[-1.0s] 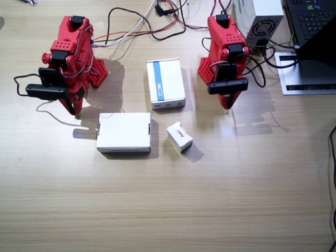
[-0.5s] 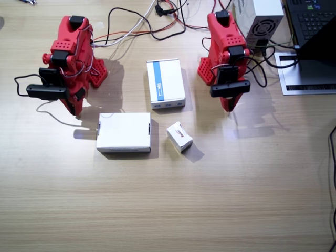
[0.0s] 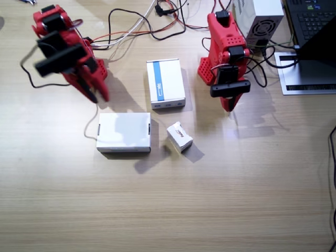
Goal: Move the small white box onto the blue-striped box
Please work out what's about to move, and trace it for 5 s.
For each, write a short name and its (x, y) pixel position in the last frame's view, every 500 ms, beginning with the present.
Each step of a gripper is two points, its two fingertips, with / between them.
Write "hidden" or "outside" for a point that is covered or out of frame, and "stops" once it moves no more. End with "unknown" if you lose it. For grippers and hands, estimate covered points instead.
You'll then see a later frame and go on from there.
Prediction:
small white box: (180, 137) (180, 137) (180, 137) (179, 137) (165, 133) (129, 116) (125, 119) (121, 122) stops
robot's left gripper: (231, 113)/(230, 113) (231, 113)/(231, 114) (231, 113)/(231, 113) (231, 113)/(231, 113) (232, 113)/(232, 113) (227, 115)/(226, 115) (226, 114)/(226, 114) (229, 110)/(228, 110) (198, 88)/(183, 88) (152, 108)/(127, 107) (131, 118)/(106, 115)
robot's right gripper: (98, 105)/(107, 103) (152, 123)/(177, 111) (167, 141)/(189, 128) (177, 147)/(193, 138) (174, 138)/(183, 134) (122, 124)/(132, 124) (116, 126)/(129, 126) (101, 119)/(116, 119) (65, 112)/(65, 112) (69, 116)/(69, 116) (69, 116)/(69, 116)

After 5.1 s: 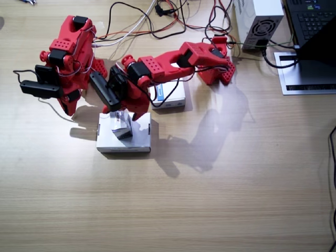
small white box: (121, 122) (122, 124) (131, 115) (154, 82) (173, 72) stops
robot's left gripper: (131, 122)/(106, 119) (132, 128)/(116, 125) (139, 120)/(130, 119) (162, 83)/(153, 82) (178, 71)/(168, 71) (176, 69)/(157, 65) (235, 106)/(235, 106) (230, 110)/(230, 110) stops

